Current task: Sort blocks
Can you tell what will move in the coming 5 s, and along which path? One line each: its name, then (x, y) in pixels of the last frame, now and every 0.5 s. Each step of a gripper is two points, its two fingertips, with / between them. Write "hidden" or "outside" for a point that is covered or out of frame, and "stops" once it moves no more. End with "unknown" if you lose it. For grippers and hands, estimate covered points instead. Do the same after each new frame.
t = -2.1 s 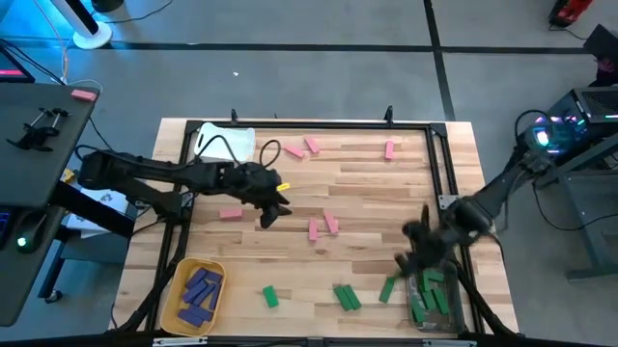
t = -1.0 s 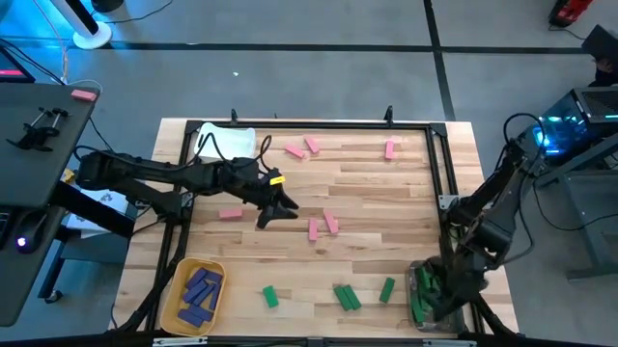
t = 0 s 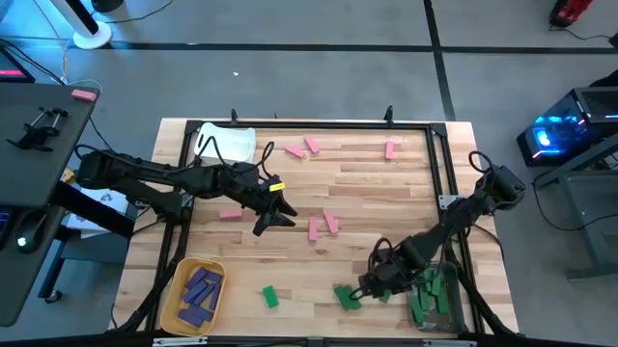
green block: (387, 289) hidden hidden hidden hidden hidden (389, 234) (389, 233) hidden hidden hidden
robot's right gripper: (378, 295)/(391, 293) (389, 296)/(389, 295) (387, 292)/(387, 292) (365, 268)/(365, 268) (382, 241)/(382, 241) (407, 234)/(407, 234) (390, 236)/(390, 236) (382, 234)/(392, 231) (382, 237)/(395, 235) (385, 236)/(386, 236) (414, 284)/(414, 284)

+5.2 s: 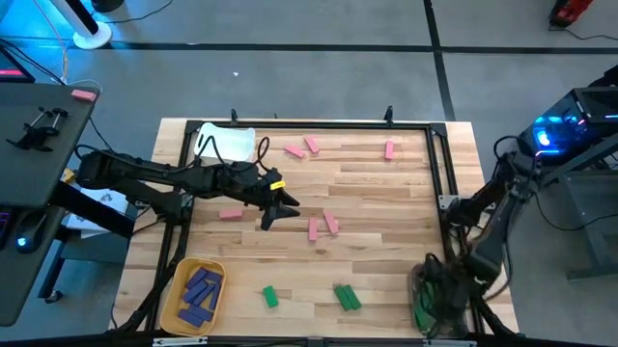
green block: (270, 296) (270, 296) (270, 296) (270, 296) (270, 296) hidden hidden hidden hidden (295, 250) hidden
robot's left gripper: (300, 206)/(300, 214) (299, 208)/(300, 215) (282, 262)/(276, 270) (272, 283)/(265, 293) (268, 287)/(262, 297) (267, 302)/(258, 315) (277, 295)/(264, 308) (278, 291)/(265, 304) (276, 289)/(273, 293) (293, 247)/(292, 252) (296, 232)/(296, 237)
robot's right gripper: (446, 301)/(446, 301) (453, 302)/(460, 293) (379, 315)/(388, 309) (343, 310)/(353, 300) (334, 314)/(343, 303) (343, 317)/(351, 305) (354, 327)/(362, 315) (351, 330)/(359, 318) (334, 326)/(344, 315) (308, 264)/(321, 262) (294, 244)/(307, 241)

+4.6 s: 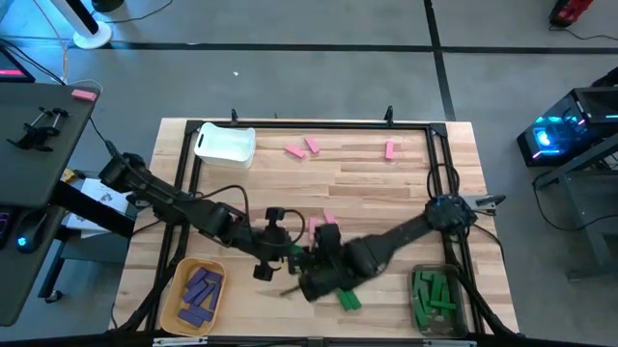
green block: (295, 250) hidden (283, 229) hidden hidden hidden hidden hidden hidden hidden (436, 287)
robot's left gripper: (293, 246)/(292, 251) (298, 232)/(298, 237) (283, 224)/(283, 229) (288, 225)/(288, 230) (292, 226)/(292, 234) (265, 221)/(263, 241) (262, 225)/(262, 243) stops
robot's right gripper: (302, 253)/(315, 252) (293, 242)/(305, 240) (294, 237)/(307, 235) (284, 226)/(297, 224) (292, 222)/(292, 222) (340, 237)/(340, 237) (434, 304)/(434, 304) (430, 304)/(432, 303) (398, 335)/(408, 330) (350, 322)/(355, 319) (349, 294)/(349, 294)

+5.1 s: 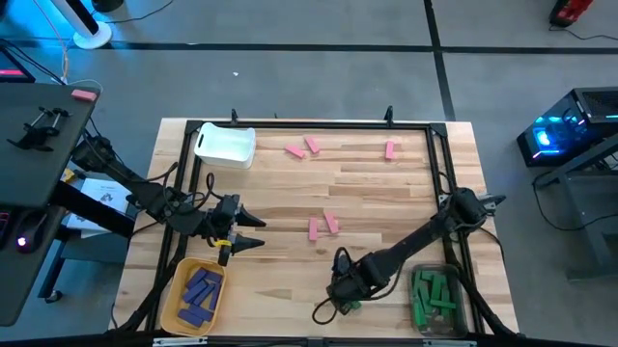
robot's right gripper: (353, 290)/(353, 290) (353, 292)/(353, 292) (377, 278)/(377, 278) (397, 281)/(397, 281) (388, 277)/(392, 273) (381, 286)/(390, 275) (386, 281)/(387, 280) (430, 294)/(430, 294) (447, 302)/(451, 298) outside/(400, 342) (338, 307)/(351, 300)

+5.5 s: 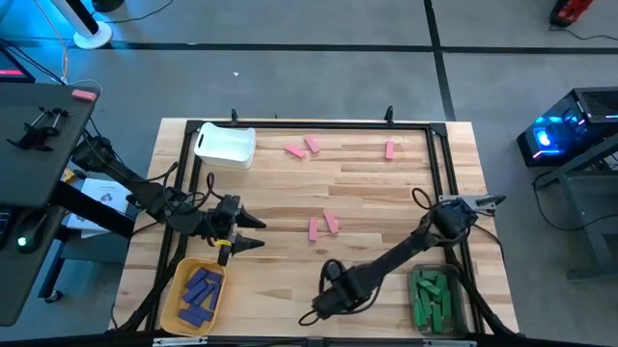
robot's left gripper: (266, 228)/(264, 244) (266, 228)/(264, 244) (266, 228)/(264, 244) (267, 225)/(265, 241) (267, 214)/(268, 229) (257, 209)/(262, 224) (224, 205)/(228, 218) (227, 210)/(231, 223) (240, 217)/(241, 220) (256, 164)/(258, 166) (232, 130)/(237, 133)
robot's right gripper: (336, 300)/(349, 293) (343, 300)/(346, 298) (395, 283)/(396, 282) (440, 305)/(440, 305) (435, 306)/(446, 298) (362, 287)/(371, 277) (320, 215)/(331, 209) (307, 187)/(316, 179) (308, 190)/(313, 179) (302, 178)/(306, 167) (292, 173)/(295, 163)

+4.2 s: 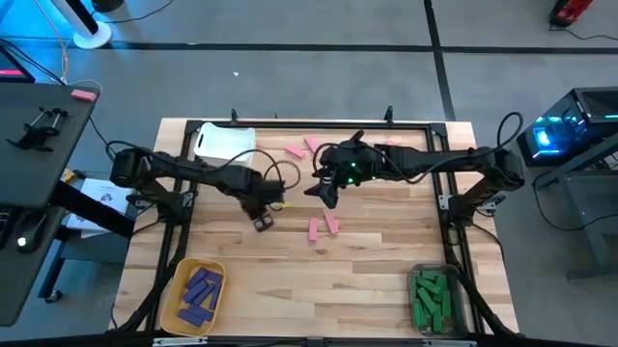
pink block: (313, 229) (313, 229) (313, 229) (313, 229) (313, 229) hidden hidden hidden hidden (269, 201) hidden
clear tub of green blocks: hidden hidden hidden hidden hidden (606, 267) (597, 200) (556, 101) (503, 34) (472, 4) hidden
robot's left gripper: (255, 212)/(256, 214) (241, 142)/(243, 143) (233, 131)/(241, 138) (275, 167)/(279, 178) (300, 216)/(308, 224) (314, 224)/(315, 227) (314, 231)/(314, 231) (288, 213)/(288, 213) (275, 197)/(275, 197) (266, 198)/(271, 203) (267, 201)/(275, 209)
robot's right gripper: (307, 188)/(312, 176) (297, 177)/(301, 166) (292, 175)/(295, 165) (311, 158)/(312, 147) (323, 149)/(326, 138) (323, 151)/(326, 140) (323, 153)/(327, 142) (324, 155)/(327, 144) (324, 155)/(327, 144) (324, 150)/(329, 138) (326, 144)/(330, 133)

